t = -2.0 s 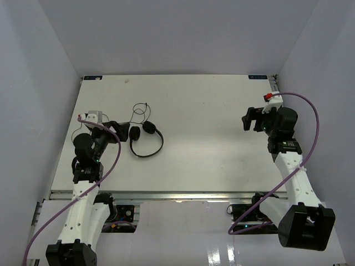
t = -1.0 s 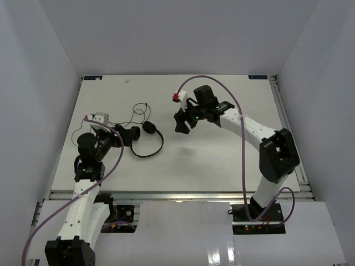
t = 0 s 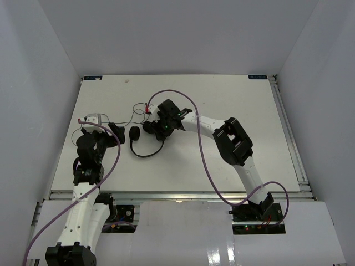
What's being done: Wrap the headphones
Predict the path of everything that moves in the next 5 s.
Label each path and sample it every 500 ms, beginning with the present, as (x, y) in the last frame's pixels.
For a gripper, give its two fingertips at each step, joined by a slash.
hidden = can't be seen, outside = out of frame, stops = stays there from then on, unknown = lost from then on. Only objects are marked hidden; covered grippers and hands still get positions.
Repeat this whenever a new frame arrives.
black wired headphones: (146, 139) (151, 139) (171, 129) (186, 127) (197, 128) (199, 123) (194, 120) (192, 120) (192, 121) (192, 123) (178, 127)
robot's left gripper: (106, 129)/(123, 127) (106, 129)/(123, 127) (114, 128)/(131, 129) (134, 127)/(147, 134) (150, 133)/(160, 139) (162, 150)/(171, 144) (180, 144)/(188, 133) (186, 143)/(191, 135) (188, 141)/(190, 137) (187, 140)/(187, 139) (160, 137)/(161, 136)
robot's right gripper: (157, 139)/(163, 133) (160, 136)/(161, 135) (177, 125)/(178, 124) (199, 116)/(199, 115) (207, 117)/(208, 115) (214, 125)/(215, 125) (209, 124)/(211, 124) (208, 123)/(209, 123) (206, 124)/(208, 124) (195, 127)/(210, 124) (197, 148)/(204, 131)

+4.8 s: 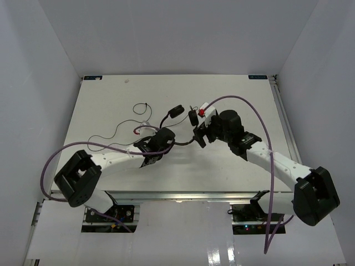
black wired headphones: (180, 124) (174, 133) (174, 136) (172, 112) (168, 83) (166, 71) (155, 64) (143, 64) (138, 65) (135, 57) (145, 74)
robot's left gripper: (172, 140)/(172, 139) (152, 135)/(154, 135) (152, 133)/(154, 134) (152, 119)/(154, 119) (154, 75)/(156, 74) (151, 71)/(152, 71) (128, 56)/(129, 55) (128, 61)/(129, 61) (128, 64)/(129, 64) (124, 61)/(125, 61) (124, 74)/(126, 74)
robot's right gripper: (193, 137)/(205, 124) (205, 159)/(200, 139) (202, 149)/(199, 129) (191, 163)/(187, 146) (171, 137)/(168, 126) (164, 144)/(160, 128) (161, 156)/(158, 149) (161, 149)/(159, 139) (162, 142)/(160, 134) (165, 141)/(165, 141) (191, 110)/(191, 110)

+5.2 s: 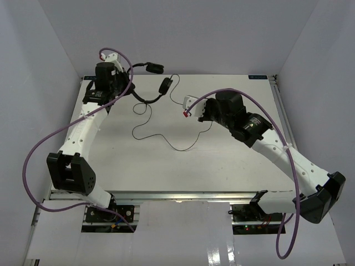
black wired headphones: (150, 82) (172, 107) (179, 126) (184, 133) (186, 137) (186, 134) (184, 118) (183, 107) (184, 102) (179, 92) (176, 87)
robot's left gripper: (134, 86)/(135, 86) (156, 105)/(157, 105) (165, 116)/(166, 116) (176, 121)/(176, 122) (177, 123)/(178, 123) (177, 122)/(178, 123) (172, 103)/(173, 104) (167, 95)/(168, 96) (165, 94)/(166, 95) (160, 85)/(161, 85) (153, 81)/(154, 81)
robot's right gripper: (205, 102)/(205, 102) (198, 82)/(198, 82) (193, 85)/(193, 85) (183, 84)/(183, 84) (174, 90)/(174, 90) (177, 91)/(177, 91) (180, 107)/(180, 106) (163, 119)/(163, 118) (156, 132)/(155, 131) (162, 157)/(161, 157) (167, 170)/(167, 170)

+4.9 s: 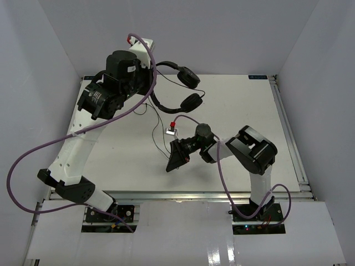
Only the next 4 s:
black wired headphones: (176, 87) (172, 86) (172, 91) (169, 98) (168, 94) (166, 90) (160, 84) (154, 84) (155, 84)
robot's left gripper: (154, 81)/(155, 81) (148, 79)/(150, 80) (149, 85)/(150, 85) (145, 91)/(146, 92) (144, 93)/(145, 93) (141, 88)/(142, 88) (134, 79)/(136, 80) (127, 80)/(129, 81) (130, 81)/(132, 81)
robot's right gripper: (166, 170)/(166, 170) (185, 153)/(185, 153) (201, 123)/(201, 123) (215, 92)/(215, 92) (226, 83)/(226, 83) (224, 99)/(224, 99) (200, 131)/(200, 131) (205, 140)/(205, 140) (203, 155)/(203, 155)

